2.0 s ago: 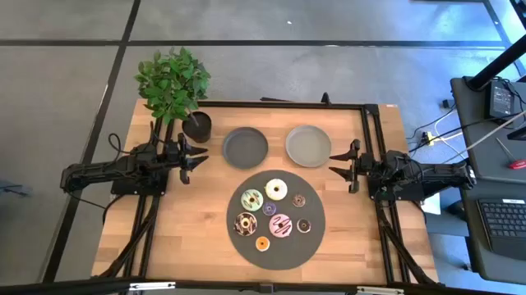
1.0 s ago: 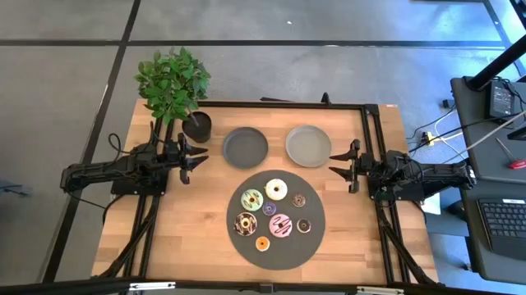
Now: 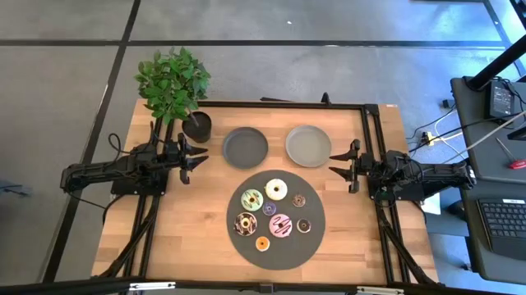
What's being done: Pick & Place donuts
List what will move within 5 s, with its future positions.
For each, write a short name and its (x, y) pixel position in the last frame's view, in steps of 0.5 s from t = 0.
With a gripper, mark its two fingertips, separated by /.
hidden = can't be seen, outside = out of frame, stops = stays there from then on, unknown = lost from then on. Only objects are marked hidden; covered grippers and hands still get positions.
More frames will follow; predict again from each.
robot's right gripper: (329, 167)/(330, 158) (329, 167)/(330, 158) (329, 167)/(330, 158) (329, 167)/(330, 158) (330, 163)/(330, 156) (331, 162)/(331, 154) (330, 162)/(331, 153) (314, 165)/(315, 156) (284, 180)/(284, 172) (275, 188)/(275, 180) (277, 186)/(278, 179)

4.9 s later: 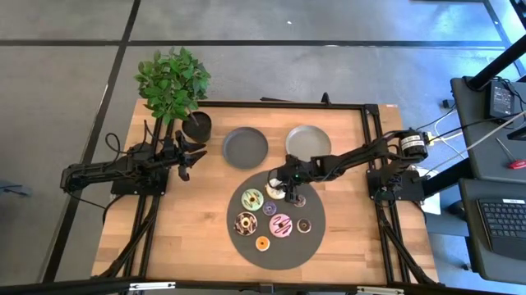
white frosted donut: (276, 189) (278, 188) (284, 171) (298, 144) (307, 134) hidden (306, 135) stops
robot's left gripper: (206, 146)/(207, 151) (206, 146)/(207, 151) (206, 146)/(207, 151) (206, 145)/(207, 151) (206, 145)/(207, 150) (206, 145)/(207, 150) (206, 145)/(207, 150) (206, 146)/(207, 150) (217, 155)/(218, 160) (246, 183)/(245, 189) (258, 194)/(257, 200)
robot's right gripper: (277, 187)/(277, 179) (278, 184)/(278, 181) (283, 167)/(284, 166) (306, 137)/(307, 136) (308, 131)/(309, 131) (310, 131)/(312, 130) (308, 132)/(313, 127) (305, 136)/(309, 131) (290, 155)/(293, 149) stops

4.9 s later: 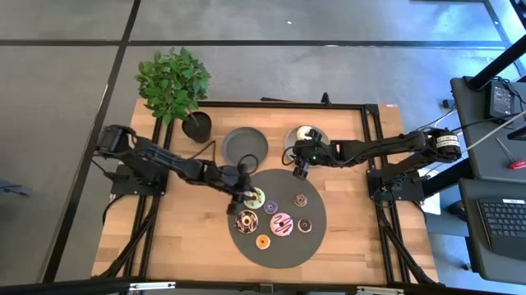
green striped donut: (254, 197) (254, 197) (254, 197) (255, 197) (259, 191) (268, 170) (268, 161) (268, 160) (268, 162) (270, 164) (276, 158)
robot's left gripper: (257, 194)/(256, 200) (258, 188)/(257, 193) (255, 189)/(254, 194) (255, 192)/(255, 194) (263, 184)/(263, 184) (266, 162)/(267, 163) (266, 156)/(266, 156) (265, 154)/(265, 155) (266, 156)/(267, 157) (266, 157)/(267, 158) (265, 155)/(268, 162)
robot's right gripper: (290, 156)/(293, 149) (290, 156)/(293, 149) (290, 156)/(293, 149) (290, 156)/(293, 149) (285, 162)/(287, 154) (279, 161)/(281, 152) (274, 159)/(278, 146) (271, 159)/(275, 148) (272, 159)/(273, 154) (272, 157)/(272, 157) (276, 154)/(276, 154)

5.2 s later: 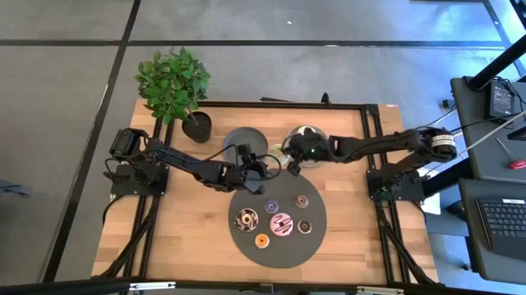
green striped donut: (279, 154) (289, 151) (297, 148) stops
robot's left gripper: (264, 156)/(267, 164) (264, 157)/(267, 166) (265, 160)/(267, 168) (265, 160)/(267, 168) (265, 160)/(267, 168) (265, 160)/(267, 168) (265, 160)/(267, 168) (265, 160)/(267, 168) (270, 177)/(270, 186) (260, 200)/(258, 209) (255, 202)/(252, 211)
robot's right gripper: (285, 150)/(285, 150) (301, 143)/(301, 143) (302, 145)/(302, 145) (302, 144)/(302, 144) (302, 143)/(302, 143) (301, 145)/(301, 145) (299, 148)/(303, 143) (299, 146)/(303, 140) (295, 163)/(298, 155) stops

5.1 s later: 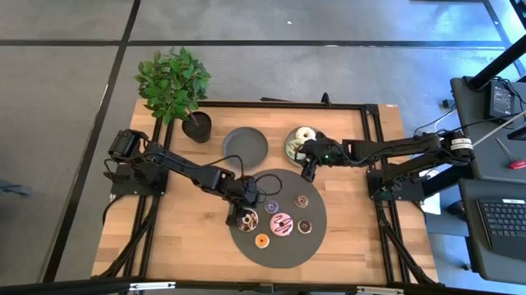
large chocolate striped donut: (247, 220) (247, 220) (246, 220) (249, 207) (257, 176) (269, 147) (264, 139) (266, 141) (269, 143) (272, 146) (273, 147)
robot's left gripper: (254, 205)/(251, 213) (252, 208)/(249, 216) (251, 210)/(249, 216) (249, 212)/(249, 213) (256, 170)/(256, 170) (264, 143)/(265, 143) (259, 135)/(260, 136) (261, 137)/(261, 138) (265, 141)/(265, 142) (267, 146)/(267, 147) (269, 148)/(270, 149)
robot's right gripper: (295, 161)/(298, 153) (295, 161)/(298, 153) (295, 160)/(298, 153) (295, 160)/(298, 153) (293, 159)/(296, 151) (280, 153)/(285, 142) (274, 159)/(278, 146) (272, 158)/(278, 145) (272, 157)/(278, 145) (273, 153)/(277, 145) (275, 149)/(276, 148)

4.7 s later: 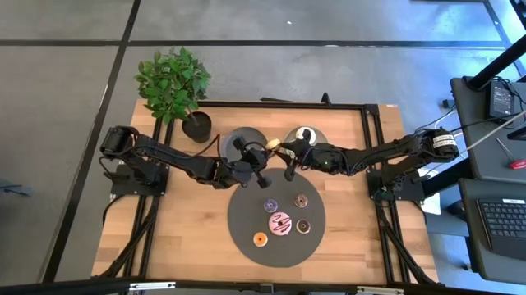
large chocolate striped donut: (273, 147) (273, 147) (281, 146) (301, 146) (314, 150) (317, 152) (317, 152) (317, 152) (317, 152) hidden hidden
robot's left gripper: (270, 150)/(271, 150) (269, 148)/(269, 149) (265, 146)/(269, 152) (257, 148)/(262, 154) (262, 153)/(265, 160) (262, 153)/(265, 160) (262, 153)/(265, 160) (262, 153)/(265, 160) (263, 156)/(266, 163) (265, 161)/(268, 168) (269, 192)/(267, 199)
robot's right gripper: (274, 151)/(277, 146) (275, 149)/(275, 149) (278, 148)/(279, 147) (310, 145)/(310, 145) (318, 152)/(318, 152) (320, 152)/(321, 152) (321, 151)/(322, 151) (321, 150)/(325, 146) (315, 145)/(319, 141) (299, 152)/(302, 146) (293, 171)/(295, 165)

